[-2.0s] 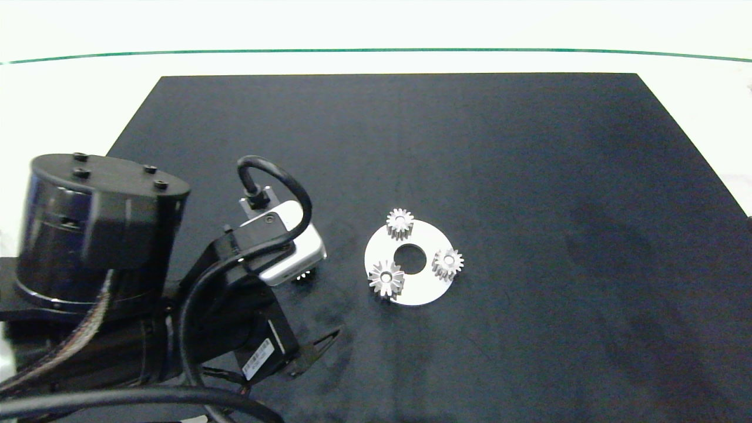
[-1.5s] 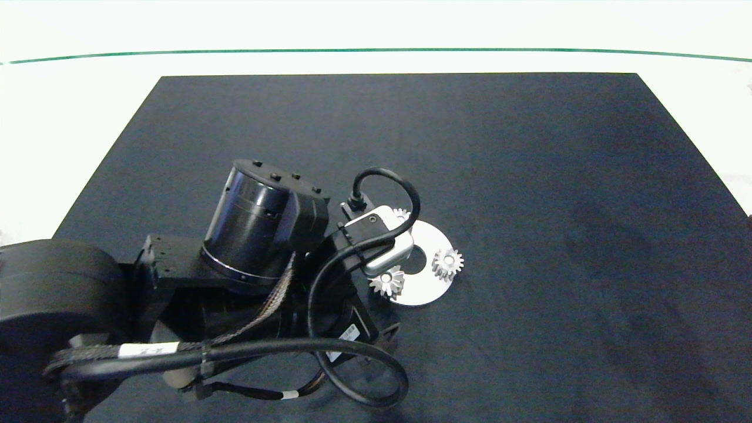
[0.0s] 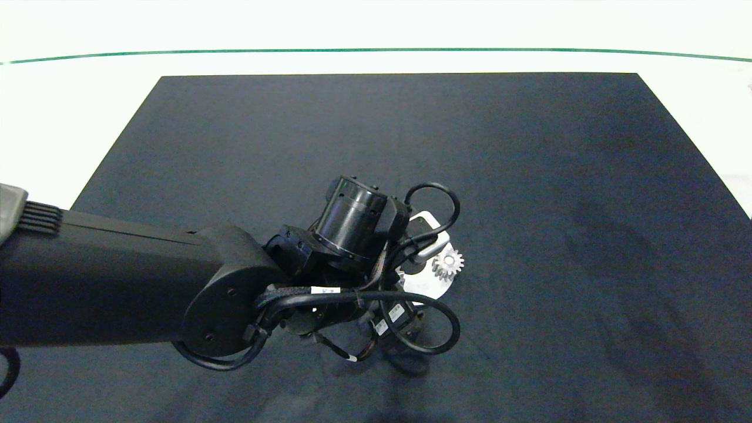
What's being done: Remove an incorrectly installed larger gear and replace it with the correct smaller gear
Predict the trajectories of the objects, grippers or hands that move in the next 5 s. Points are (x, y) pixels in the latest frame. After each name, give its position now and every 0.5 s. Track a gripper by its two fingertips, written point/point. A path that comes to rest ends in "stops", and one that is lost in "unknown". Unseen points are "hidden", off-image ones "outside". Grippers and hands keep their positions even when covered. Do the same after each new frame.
large silver gear: (387, 280) (387, 280) (387, 280) (386, 280) (384, 281) (387, 283) (387, 280) (387, 275) (333, 267) (270, 276) (240, 297)
robot's left gripper: (378, 251)/(416, 307) (367, 254)/(398, 299) (372, 255)/(398, 293) (376, 263)/(395, 292) (375, 272)/(389, 293) (379, 277)/(389, 291) (389, 269)/(399, 284) (380, 265)/(390, 281) (323, 262)/(333, 277) (261, 269)/(272, 282) (235, 292)/(247, 305)

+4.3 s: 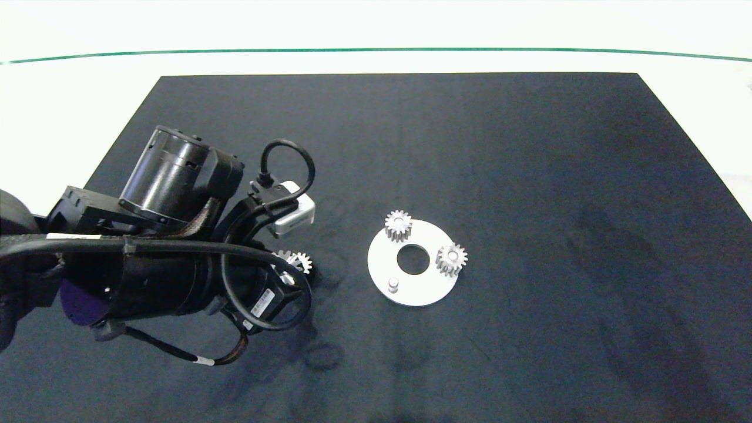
large silver gear: (282, 269) (246, 289) (234, 312) (227, 326) (222, 337) stops
robot's left gripper: (277, 264)/(289, 278) (237, 286)/(249, 299) (227, 308)/(238, 321) (217, 327)/(229, 341) (201, 311)/(246, 362) (177, 299)/(231, 345) (76, 284)/(156, 316) outside/(75, 328) (54, 292)/(135, 335) (166, 258)/(228, 301) (221, 246)/(278, 286)
robot's right gripper: outside outside outside outside outside (726, 262)/outside (589, 261)/(629, 202) (458, 271)/(501, 213) (465, 267)/(513, 211) (487, 262)/(538, 206) (504, 265)/(553, 207)

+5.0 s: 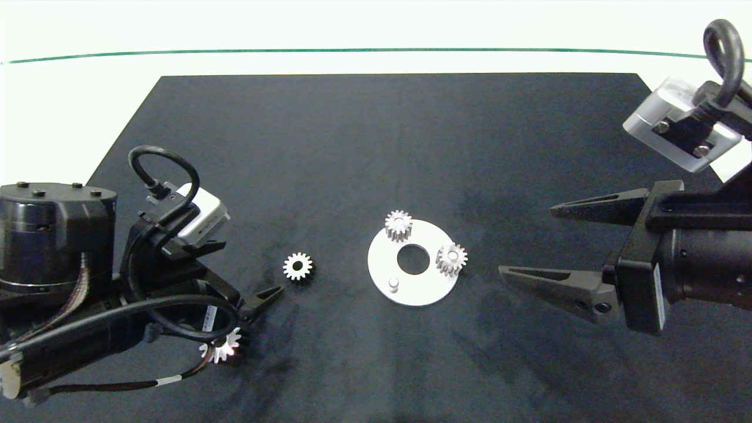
small silver gear: (298, 267) (298, 267) (298, 267) (298, 267) (298, 267) (298, 267) (298, 267) (297, 266) (296, 268) (306, 273) (317, 279)
robot's left gripper: (221, 246)/(278, 286) (243, 244)/(296, 283) (261, 250)/(311, 287) (269, 251)/(315, 285) (274, 250)/(313, 278) (278, 254)/(310, 275) (283, 258)/(307, 274) (288, 263)/(304, 273) (290, 268)/(299, 274) (296, 276)/(304, 283) (309, 276)/(317, 283)
robot's right gripper: (504, 265)/(553, 207) (526, 263)/(575, 202) (543, 266)/(590, 203) (545, 265)/(592, 202) (545, 265)/(592, 202) (545, 265)/(592, 202) (545, 265)/(592, 202) (546, 265)/(593, 201) (547, 267)/(594, 203) (550, 266)/(597, 202) (603, 259)/(651, 195)

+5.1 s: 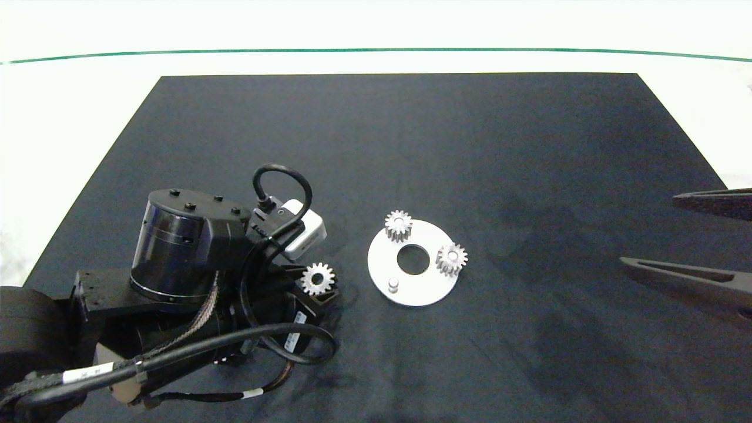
small silver gear: (318, 280) (364, 285) (396, 286) (400, 282) (399, 277) (391, 273) (390, 279) (391, 281) (393, 281) stops
robot's left gripper: (312, 276)/(321, 284) (358, 276)/(368, 285) (387, 278)/(396, 286) (390, 278)/(399, 286) (390, 269)/(398, 277) (379, 264)/(388, 272) (377, 274)/(386, 282) (380, 270)/(389, 278) (381, 275)/(390, 283) (385, 272)/(393, 280) (388, 274)/(397, 282)
robot's right gripper: (616, 258)/(666, 196) (711, 233)/outside (712, 243)/outside (714, 250)/outside (721, 265)/outside (718, 265)/outside (719, 263)/outside (719, 264)/outside (721, 264)/outside (726, 264)/outside (732, 263)/outside

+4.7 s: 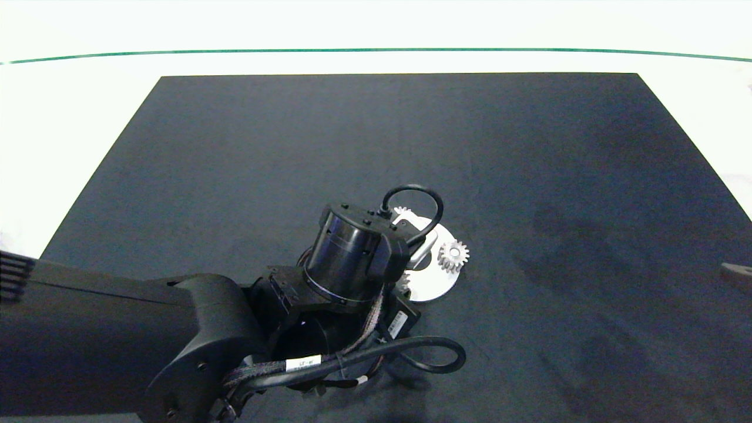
robot's left gripper: (387, 273)/(396, 281) (390, 275)/(398, 283) (390, 275)/(398, 283) (391, 273)/(400, 281) (370, 256)/(420, 305) (369, 256)/(419, 306) (339, 256)/(391, 310) (336, 237)/(392, 288) (346, 230)/(402, 280) stops
robot's right gripper: (730, 263)/outside (736, 263)/outside (740, 263)/outside (739, 262)/outside (740, 262)/outside (743, 261)/outside (745, 261)/outside outside outside outside outside

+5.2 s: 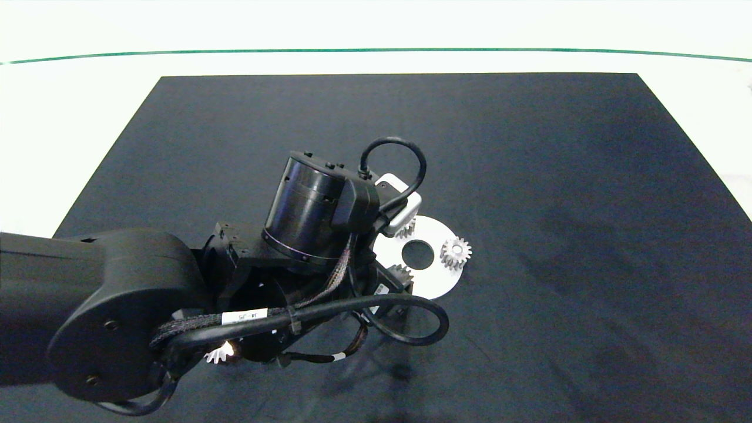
small silver gear: (397, 282) (397, 280) (399, 281) (397, 276) (394, 272) (389, 269) (378, 270) (364, 274) (354, 277) (350, 263) (337, 260)
white round carrier plate with pins: (418, 257) (418, 257) (418, 257) (415, 254) (411, 251) (409, 250) stops
small silver gear: (456, 253) (456, 253) (456, 253) (452, 254) (448, 255) (444, 256) (440, 258) stops
robot's left gripper: (349, 229)/(403, 279) (348, 226)/(401, 275) (352, 226)/(405, 274) (353, 229)/(405, 277) (348, 225)/(399, 272) (343, 210)/(394, 255) (330, 226)/(379, 271) (316, 231)/(366, 275) (304, 244)/(354, 288) (298, 224)/(350, 264) (294, 217)/(347, 257)

